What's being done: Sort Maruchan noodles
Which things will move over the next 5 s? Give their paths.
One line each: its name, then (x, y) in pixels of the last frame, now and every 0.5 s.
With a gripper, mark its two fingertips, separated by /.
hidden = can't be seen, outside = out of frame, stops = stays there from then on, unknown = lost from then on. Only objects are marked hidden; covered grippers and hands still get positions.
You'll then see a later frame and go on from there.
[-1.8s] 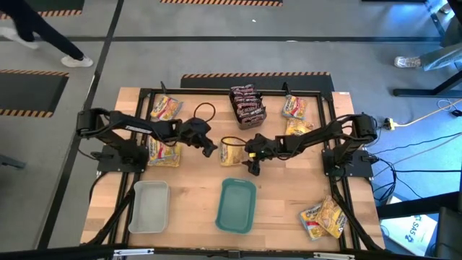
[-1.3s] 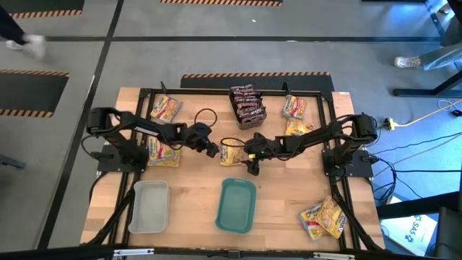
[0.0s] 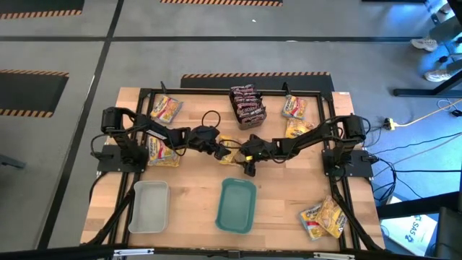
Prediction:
yellow noodle packet: (231, 150) (230, 149) (229, 153) (231, 161) (233, 169) (234, 173) (233, 169) (231, 157) (230, 155) (231, 154) (234, 154)
robot's left gripper: (226, 149)/(231, 152) (227, 148)/(230, 152) (227, 147)/(228, 152) (227, 148)/(228, 154) (228, 156)/(228, 165) (213, 165)/(212, 174) (221, 163)/(219, 172) (216, 143)/(216, 151) (215, 161)/(215, 171) (216, 157)/(217, 166) (220, 155)/(222, 162)
robot's right gripper: (237, 163)/(239, 151) (236, 162)/(239, 150) (251, 163)/(253, 151) (254, 171)/(258, 158) (249, 172)/(251, 159) (251, 174)/(251, 160) (243, 171)/(244, 158) (241, 156)/(245, 144) (246, 162)/(247, 150) (241, 161)/(242, 148) (241, 160)/(242, 148)

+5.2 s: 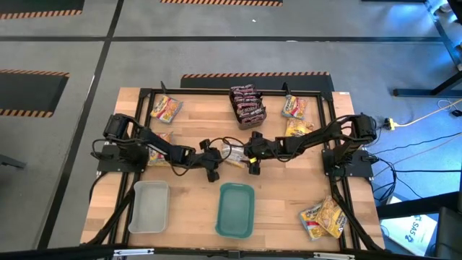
yellow noodle packet: (235, 155) (234, 151) (233, 150) (234, 153) (235, 156) (236, 160) (237, 169) (237, 181) (238, 191) stops
robot's left gripper: (222, 158)/(222, 160) (227, 157)/(227, 157) (228, 155)/(228, 155) (229, 155)/(229, 155) (228, 154)/(229, 156) (212, 153)/(213, 157) (206, 166)/(207, 171) stops
robot's right gripper: (241, 160)/(242, 148) (247, 162)/(247, 148) (241, 158)/(242, 144) (237, 158)/(237, 145) (235, 154)/(235, 150) (242, 153)/(242, 149) (243, 184)/(243, 179) (240, 196)/(240, 191) (241, 195)/(242, 190) (241, 194)/(242, 188) (242, 192)/(244, 179)

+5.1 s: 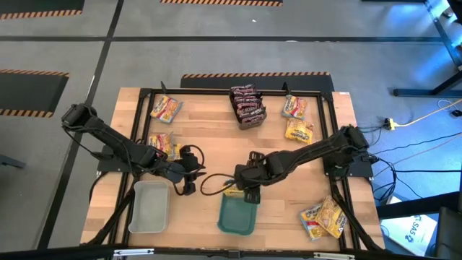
yellow noodle packet: (299, 131) (299, 131) (299, 131) (299, 131) (288, 145) (272, 163) (272, 165) (272, 166) (270, 165) (268, 162) (267, 162)
robot's left gripper: (206, 168)/(207, 173) (206, 168)/(207, 172) (207, 164)/(208, 169) (207, 164)/(208, 168) (207, 162)/(209, 167) (208, 162)/(209, 167) (216, 157)/(217, 162) (235, 151)/(235, 156) (247, 151)/(248, 155) (249, 152)/(249, 156) (250, 154)/(250, 158)
robot's right gripper: (245, 186)/(247, 174) (276, 157)/(280, 148) (296, 133)/(304, 128) (295, 132)/(303, 128) (287, 145)/(291, 137) (277, 167)/(274, 157) (272, 169)/(274, 158) (278, 176)/(285, 171) (277, 173)/(283, 171) (274, 166)/(280, 165) (273, 165)/(279, 164)

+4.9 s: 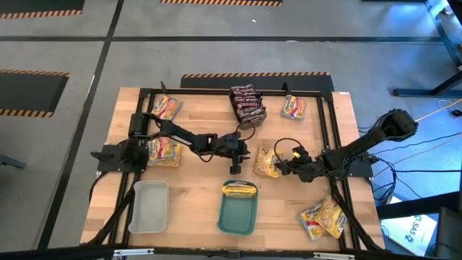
yellow noodle packet: (268, 162) (265, 162) (261, 162) (261, 162) (260, 163) (259, 163) (259, 161) (256, 161) (245, 171) (238, 185) (238, 197)
robot's left gripper: (250, 154)/(250, 158) (250, 154)/(250, 158) (250, 155)/(250, 159) (249, 153)/(249, 158) (244, 152)/(245, 156) (248, 154)/(248, 158) (245, 153)/(245, 157) (231, 147)/(231, 152) (212, 167)/(212, 172) (209, 173)/(209, 178) (209, 174)/(209, 178)
robot's right gripper: (275, 164)/(280, 163) (268, 164)/(273, 162) (263, 163)/(268, 160) (264, 166)/(270, 164) (263, 162)/(269, 160) (257, 161)/(264, 160) (256, 159)/(259, 158) (256, 159)/(258, 156) (247, 167)/(247, 163) (240, 193)/(240, 187) (239, 207)/(239, 201)

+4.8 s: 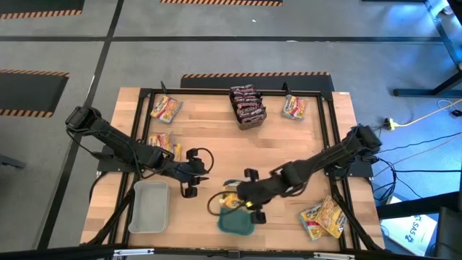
yellow noodle packet: (239, 190) (240, 189) (244, 185) stops
yellow noodle packet: (331, 217) (331, 217) (331, 217) (331, 217) (331, 217) (331, 216) (331, 216) (330, 215) (316, 207) (293, 194) (288, 191)
yellow and red snack packet: (315, 222) (315, 222) (315, 222) (315, 222) (315, 222) (315, 222) (315, 222) (315, 222) (302, 214) (279, 201) (274, 197)
robot's left gripper: (209, 173)/(209, 178) (209, 173)/(209, 178) (209, 173)/(209, 178) (209, 174)/(209, 178) (209, 174)/(209, 178) (210, 171)/(210, 176) (209, 177)/(210, 186) (209, 178)/(209, 187) (210, 176)/(210, 185) (210, 173)/(211, 182) (216, 174)/(217, 183)
robot's right gripper: (239, 204)/(239, 199) (242, 203)/(241, 198) (243, 201)/(242, 193) (245, 195)/(244, 182) (252, 206)/(251, 192) (280, 223)/(282, 209) (305, 230)/(313, 220) (326, 227)/(333, 217) (329, 218)/(331, 214) (291, 196)/(293, 192) (296, 206)/(298, 202)

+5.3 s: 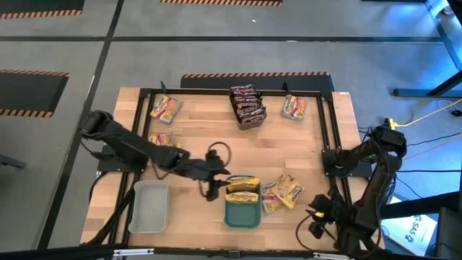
yellow noodle packet: (287, 191) (287, 191) (287, 191) (287, 190) (286, 188) (286, 189) (283, 195) (271, 204) (256, 214) (244, 213) (240, 204)
robot's left gripper: (231, 174)/(232, 183) (262, 171)/(264, 179) (282, 165)/(284, 173) (281, 165)/(283, 172) (281, 165)/(283, 172) (280, 166)/(283, 174) (267, 177)/(267, 186) (244, 184)/(242, 194) (239, 188)/(237, 197) (236, 187)/(234, 194) (235, 192)/(232, 200)
robot's right gripper: (305, 209)/(307, 206) (300, 210)/(304, 198) (300, 210)/(303, 196) (293, 201)/(296, 189) (291, 191)/(294, 182) (294, 189)/(295, 186) (289, 194)/(290, 191) (279, 196)/(280, 192) (264, 198)/(265, 194) (251, 209)/(250, 209) (243, 194)/(241, 194)

